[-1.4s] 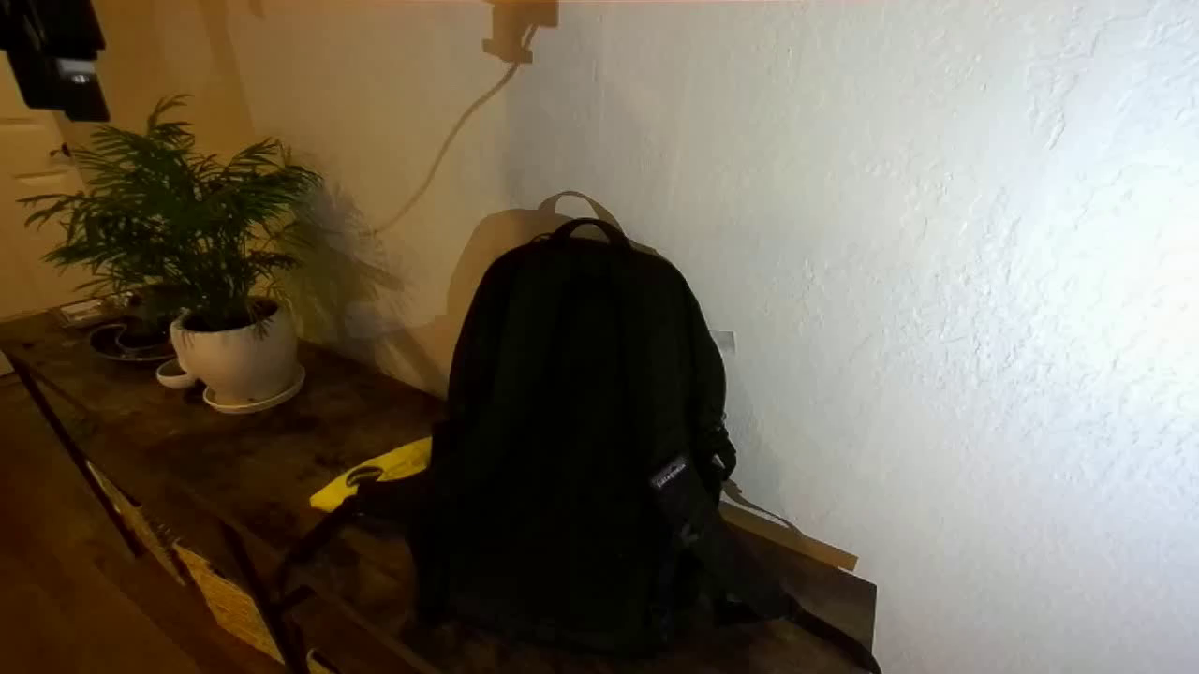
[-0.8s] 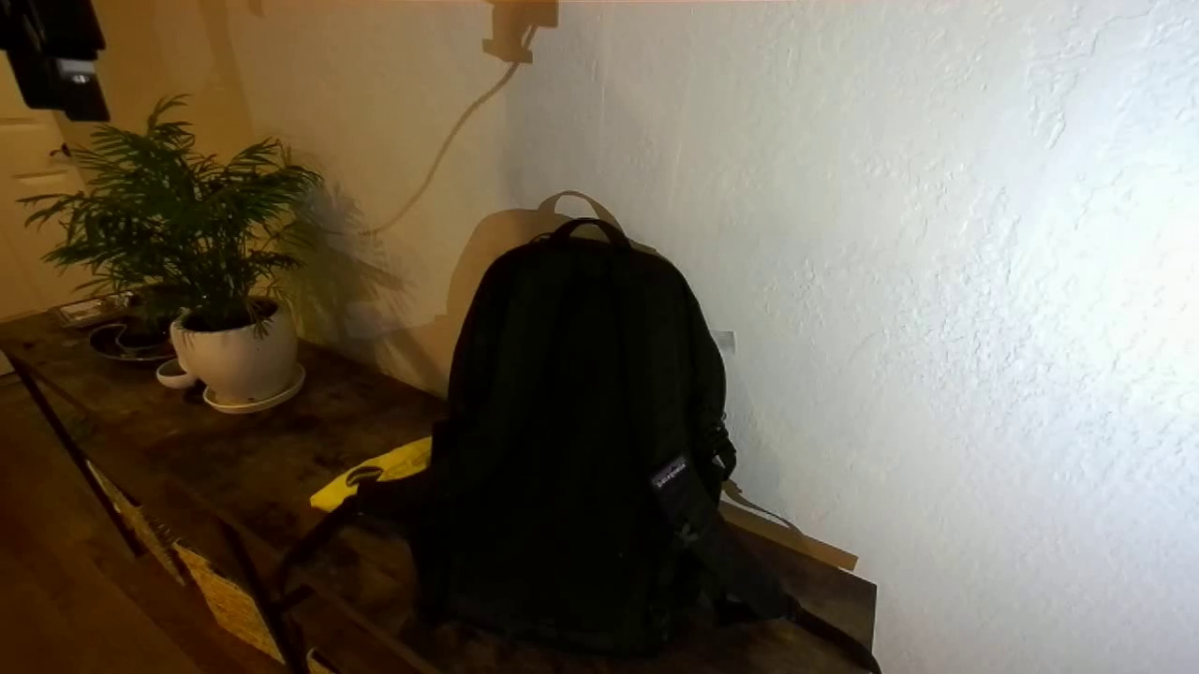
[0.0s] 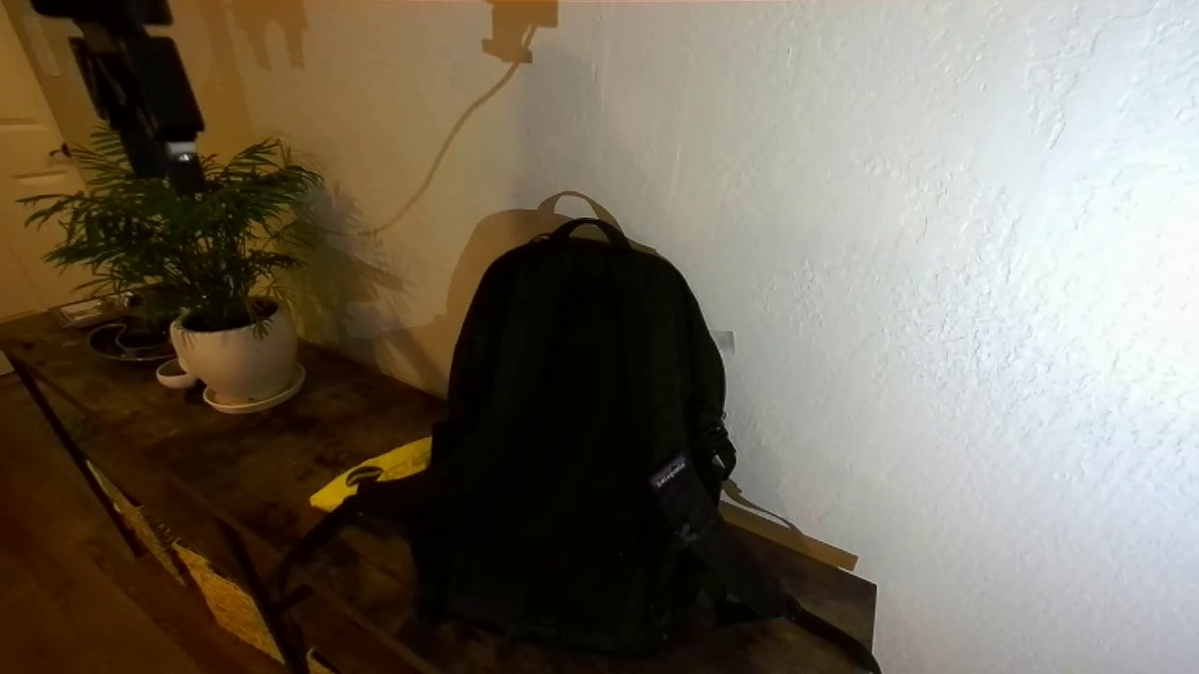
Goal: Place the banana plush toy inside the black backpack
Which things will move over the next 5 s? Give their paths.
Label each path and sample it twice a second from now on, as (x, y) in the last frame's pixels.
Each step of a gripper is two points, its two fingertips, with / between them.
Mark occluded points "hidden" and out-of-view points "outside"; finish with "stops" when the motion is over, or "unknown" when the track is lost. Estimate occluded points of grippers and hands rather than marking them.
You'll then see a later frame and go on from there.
gripper: (198, 188)/(161, 174) (238, 265)/(209, 247) (239, 267)/(210, 249) (239, 268)/(210, 249) (252, 300)/(221, 280) (286, 352)/(251, 327) (324, 386)/(289, 361) (335, 391)/(300, 366) (357, 406)/(323, 380) (397, 437)/(364, 413) (413, 448)/(381, 425)

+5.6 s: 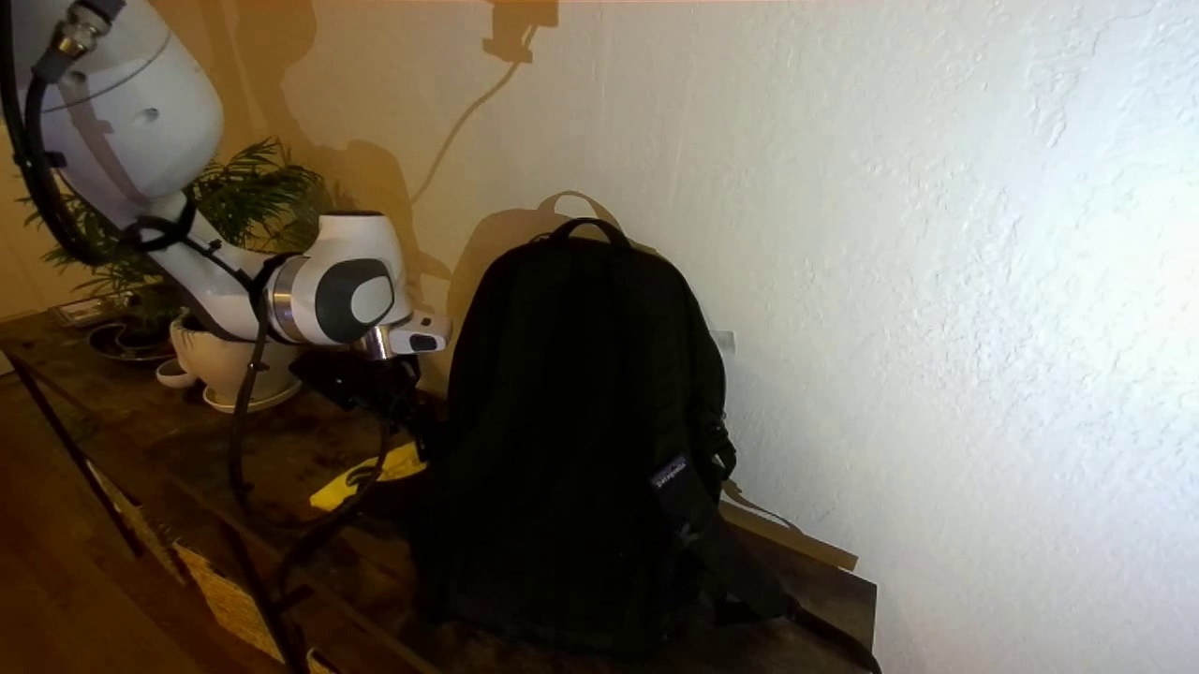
yellow banana plush toy: (386, 470) (386, 470) (386, 470) (388, 459) (387, 434) (382, 397) (376, 359) (373, 342) (373, 349) (392, 346) (405, 336)
gripper: (426, 457)/(394, 436) (421, 480)/(388, 459) (416, 487)/(388, 470) (411, 468)/(399, 462) (404, 439)/(397, 436) (413, 396)/(408, 393) (404, 354)/(399, 352) (371, 341)/(368, 339) (376, 354)/(376, 352) (411, 352)/(410, 350) (418, 339)/(416, 337)

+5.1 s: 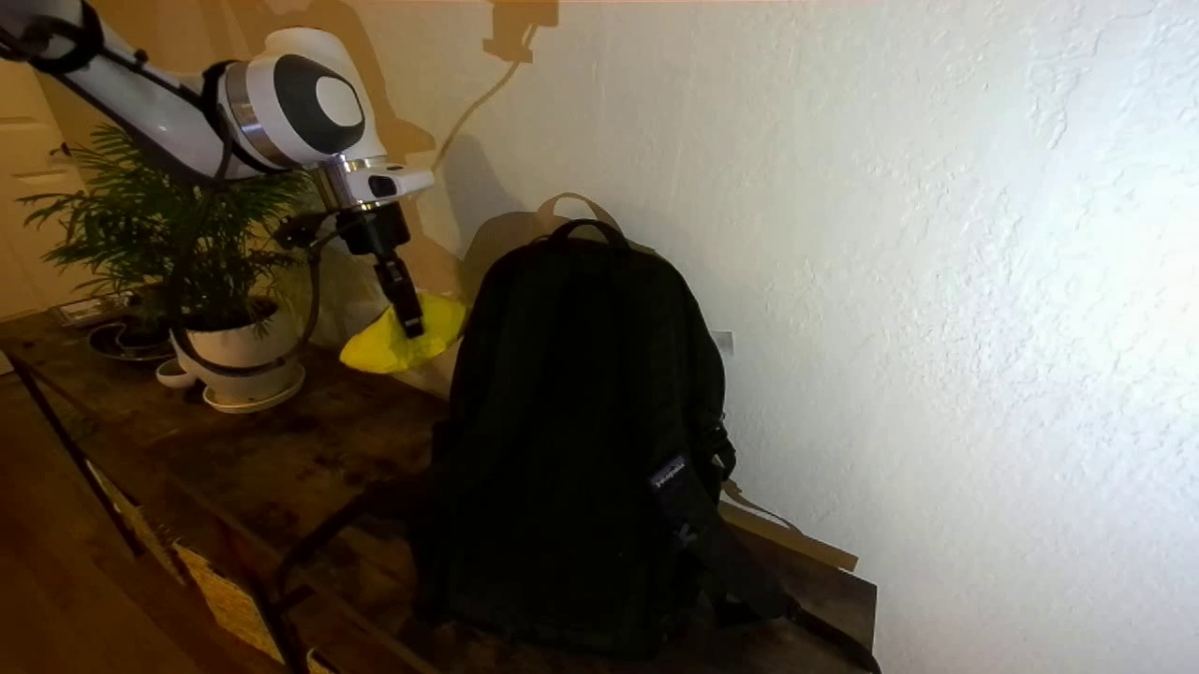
yellow banana plush toy: (407, 335) (431, 343) (436, 347) (432, 350) (418, 355) (405, 348) (432, 344) (459, 339) (504, 303) (526, 303) (551, 320)
black backpack: (575, 446) (575, 446) (577, 446) (577, 448) (575, 455) (574, 459) (585, 459) (597, 459) (611, 461) (614, 463) (641, 474)
gripper: (419, 338)/(417, 336) (449, 344)/(446, 342) (454, 346)/(452, 344) (449, 352)/(448, 349) (430, 359)/(431, 356) (414, 351)/(417, 349) (428, 348)/(430, 347) (473, 340)/(473, 340) (521, 306)/(520, 307) (548, 306)/(546, 308) (576, 321)/(574, 323)

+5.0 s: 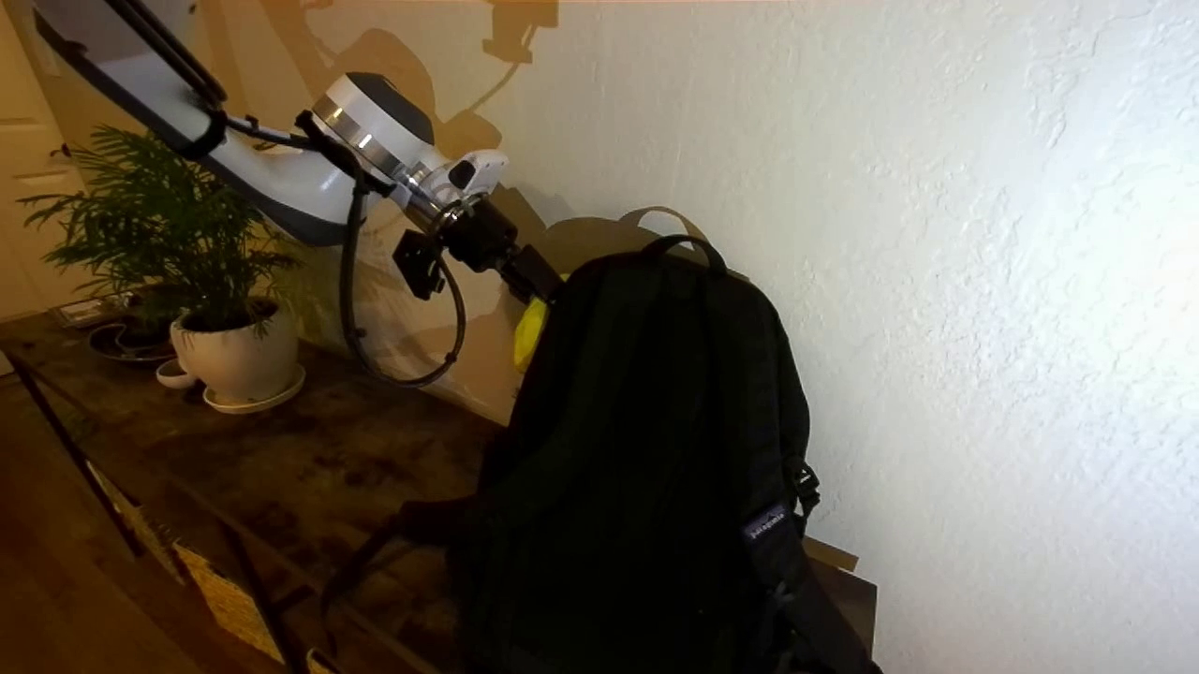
yellow banana plush toy: (551, 320) (558, 333) (557, 360) (544, 407) (534, 442) stops
gripper: (576, 321)/(574, 323) (590, 328)/(584, 336) (583, 309)/(572, 328) (571, 289)/(558, 313) (558, 289)/(543, 313) (522, 309)/(504, 322) (478, 371)/(465, 364) (476, 412)/(468, 393) (492, 427)/(486, 405) (506, 434)/(502, 412) (498, 431)/(496, 415)

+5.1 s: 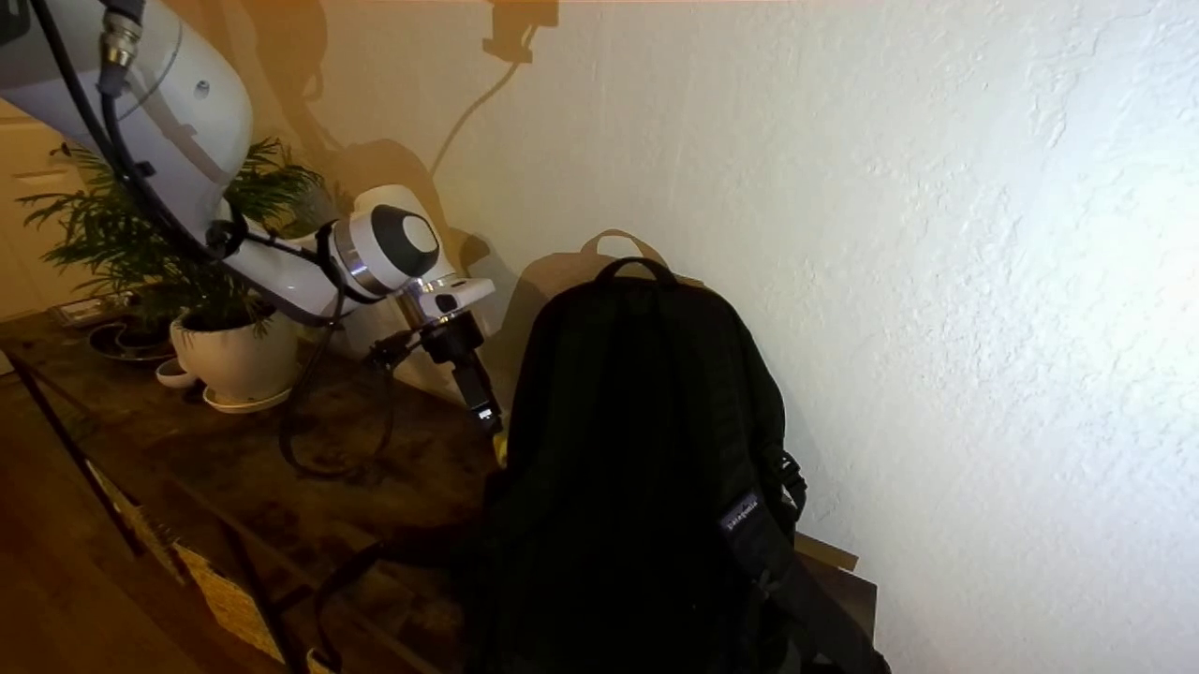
yellow banana plush toy: (534, 442) (535, 443) (537, 443) (539, 444) (541, 440) (544, 419) (546, 395) (547, 382) hidden hidden hidden
gripper: (497, 431)/(496, 415) (512, 438)/(511, 424) (519, 446)/(516, 431) (525, 442)/(523, 433) (531, 435)/(530, 431) (533, 406)/(532, 403) (540, 374)/(539, 372) (539, 365)/(538, 365) (545, 353)/(545, 355) (562, 328)/(563, 333) (600, 339)/(600, 345)

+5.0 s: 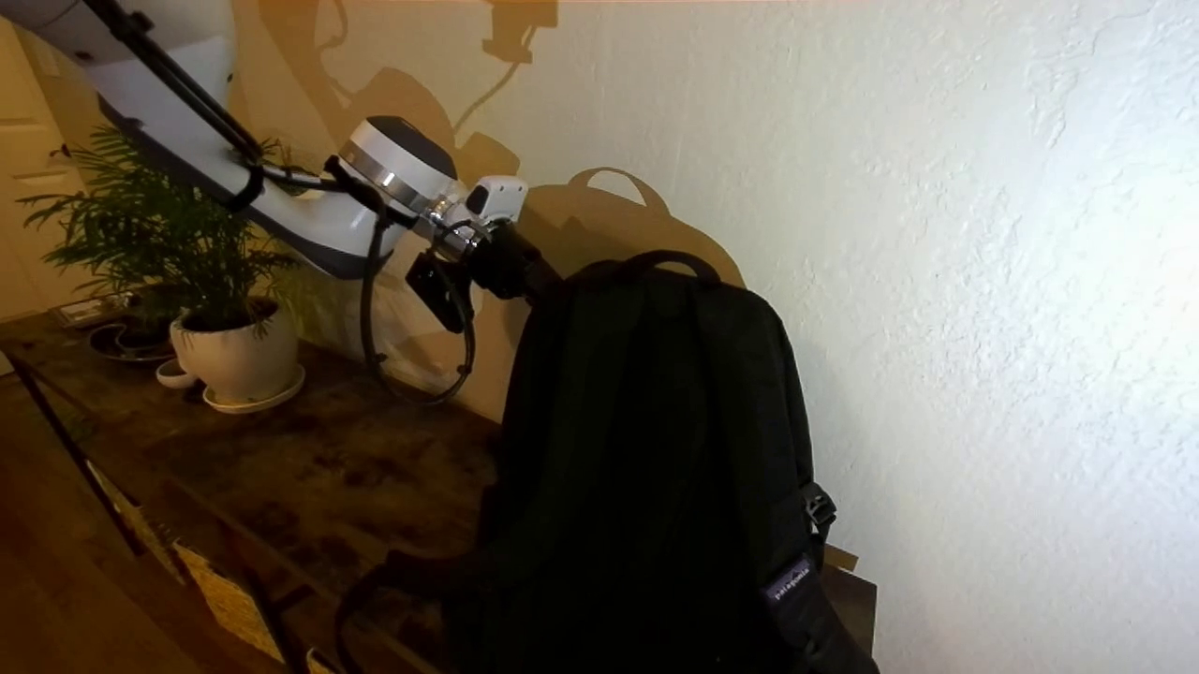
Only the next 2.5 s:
gripper: (600, 339)/(600, 345) (602, 349)/(600, 363) (562, 296)/(555, 317) (520, 279)/(501, 292) (475, 289)/(442, 290) (420, 310)/(375, 301)

